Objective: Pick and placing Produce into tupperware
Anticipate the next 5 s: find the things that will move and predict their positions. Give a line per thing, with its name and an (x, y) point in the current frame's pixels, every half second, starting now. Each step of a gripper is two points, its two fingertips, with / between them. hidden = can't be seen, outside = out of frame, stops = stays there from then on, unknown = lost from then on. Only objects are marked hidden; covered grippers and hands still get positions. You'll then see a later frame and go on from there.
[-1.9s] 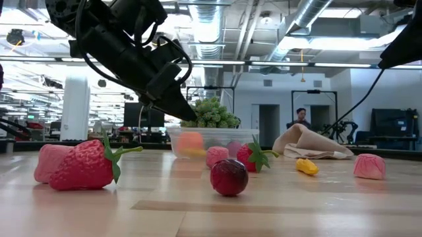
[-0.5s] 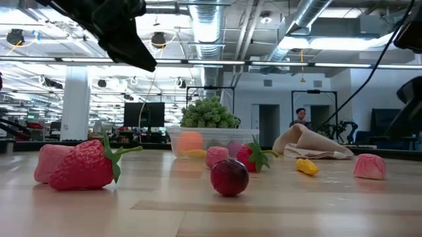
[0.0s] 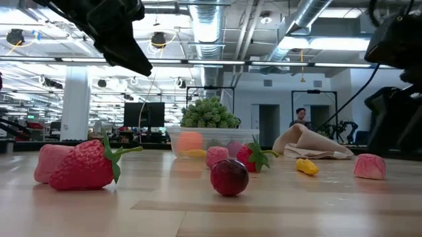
pink wrinkled fruit piece: (369, 167) (369, 167) (369, 167) (369, 167) (368, 167) (364, 161) (347, 135) (330, 110) (309, 86) (278, 74) (259, 82)
robot's left gripper: (150, 74)/(150, 69) (149, 73)/(149, 67) (149, 73)/(149, 68) (148, 73)/(149, 67) (148, 72)/(148, 66) (148, 72)/(149, 66) (148, 72)/(149, 65) (149, 70)/(149, 63) (148, 66)/(147, 59) (145, 63)/(143, 55) (144, 58)/(142, 52)
robot's right gripper: (403, 149)/(372, 152) (395, 154)/(367, 157) (390, 155)/(365, 158) (384, 165)/(359, 169) (374, 177)/(356, 179) (369, 180)/(360, 181) (367, 170)/(360, 172) (337, 127)/(334, 134) (294, 74)/(293, 84) (260, 60)/(262, 68) (249, 80)/(253, 86)

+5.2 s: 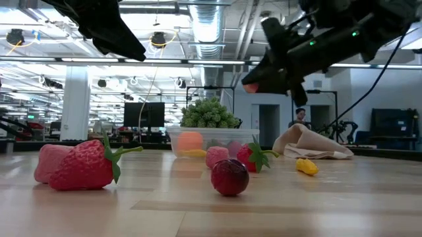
pink wrinkled fruit piece: (251, 86) (231, 105) (232, 123) (233, 141) (233, 148) stops
robot's left gripper: (144, 58)/(143, 52) (144, 59)/(143, 52) (142, 61)/(141, 55) (142, 61)/(142, 55) (144, 59)/(143, 53) (145, 58)/(145, 52) (158, 75)/(153, 67) (185, 106)/(178, 97) (215, 135)/(212, 131) (214, 142)/(212, 141) (221, 149)/(218, 149)
robot's right gripper: (243, 85)/(246, 90) (222, 104)/(226, 108) (214, 110)/(219, 114) (209, 105)/(218, 114) (226, 53)/(229, 68) (289, 34)/(288, 56) (351, 24)/(345, 43) (415, 29)/(406, 49) outside outside outside

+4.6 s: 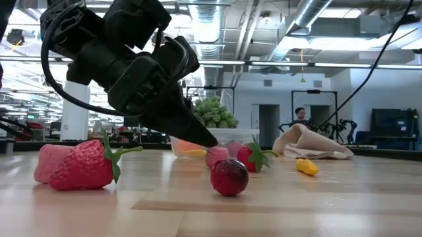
pink rounded fruit piece: (217, 157) (219, 157) (221, 156) (226, 146) (231, 124) (219, 107) (202, 112) (205, 127) (208, 147) stops
robot's left gripper: (214, 143)/(212, 142) (223, 154)/(220, 155) (219, 161)/(216, 162) (224, 155)/(224, 155) (232, 127)/(232, 126) (210, 110)/(213, 109) (199, 115)/(202, 114) (198, 115)/(203, 114) (200, 98)/(205, 93) (165, 55)/(161, 45) (137, 38)/(129, 27)
robot's right gripper: outside outside outside outside outside outside (418, 52)/(411, 63) (415, 55)/(408, 64) (419, 61)/(412, 71) (346, 56)/(345, 68) (287, 85)/(289, 109)

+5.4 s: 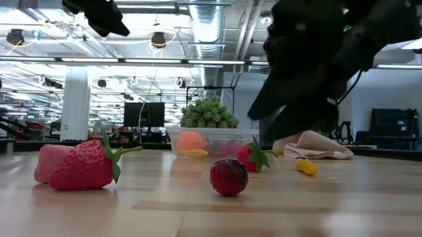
red strawberry with green stem: (253, 157) (257, 157) (261, 157) (264, 157) (205, 144) (68, 147) stops
robot's left gripper: (128, 34)/(120, 23) (126, 37)/(118, 28) (127, 37)/(120, 28) (128, 39)/(122, 30) (129, 39)/(122, 30) (123, 45)/(116, 37) (81, 79)/(69, 76) (74, 105)/(63, 103) (71, 125)/(62, 126) (72, 134)/(60, 136) (69, 146)/(51, 153)
robot's right gripper: (254, 118)/(265, 138) (250, 145)/(263, 155) (245, 149)/(257, 155) (258, 158)/(268, 161) (259, 156)/(263, 158) (249, 148)/(252, 150) (238, 102)/(241, 107) (241, 69)/(244, 76) (246, 71)/(248, 78) (248, 73)/(253, 85) (250, 75)/(254, 87)

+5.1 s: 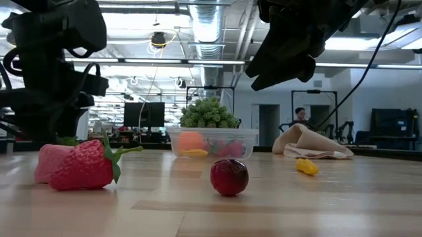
red strawberry with green stem: (65, 148) (65, 148) (64, 147) (84, 139) (121, 111) (157, 86) (184, 71) (204, 83) (211, 105) (209, 111) (218, 135)
robot's left gripper: (69, 149)/(51, 156) (71, 152)/(52, 160) (68, 154)/(56, 158) (80, 150)/(70, 154) (120, 122)/(114, 124) (174, 77)/(173, 76) (192, 71)/(193, 68) (207, 85)/(208, 83) (209, 114)/(212, 114) stops
robot's right gripper: (250, 75)/(254, 87) (250, 75)/(254, 87) (250, 76)/(254, 87) (251, 78)/(255, 89) (253, 80)/(258, 91) (271, 82)/(274, 94) (298, 82)/(301, 96) (312, 84)/(314, 98) (315, 84)/(318, 99) (315, 86)/(317, 100) (310, 89)/(313, 102)

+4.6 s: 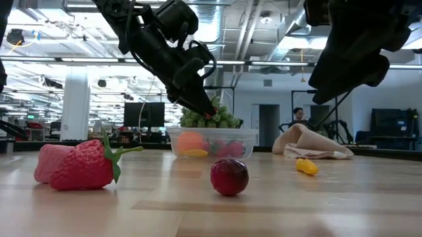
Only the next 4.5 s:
red strawberry with green stem: (209, 111) (220, 141) stops
small yellow toy banana: (307, 167) (307, 167) (307, 167) (307, 167) (307, 167) (307, 167) (310, 167) (324, 166) (314, 156) (295, 142)
robot's left gripper: (209, 115)/(212, 114) (208, 115)/(213, 113) (201, 79)/(201, 69) (167, 62)/(165, 52) (151, 63)/(149, 52) stops
robot's right gripper: (313, 86)/(316, 100) (309, 91)/(313, 102) (330, 114)/(337, 125) (309, 144)/(329, 155) (296, 149)/(318, 159) (292, 157)/(315, 168) (302, 166)/(319, 171) (315, 170)/(319, 171) (305, 161)/(305, 161) (269, 130)/(270, 130)

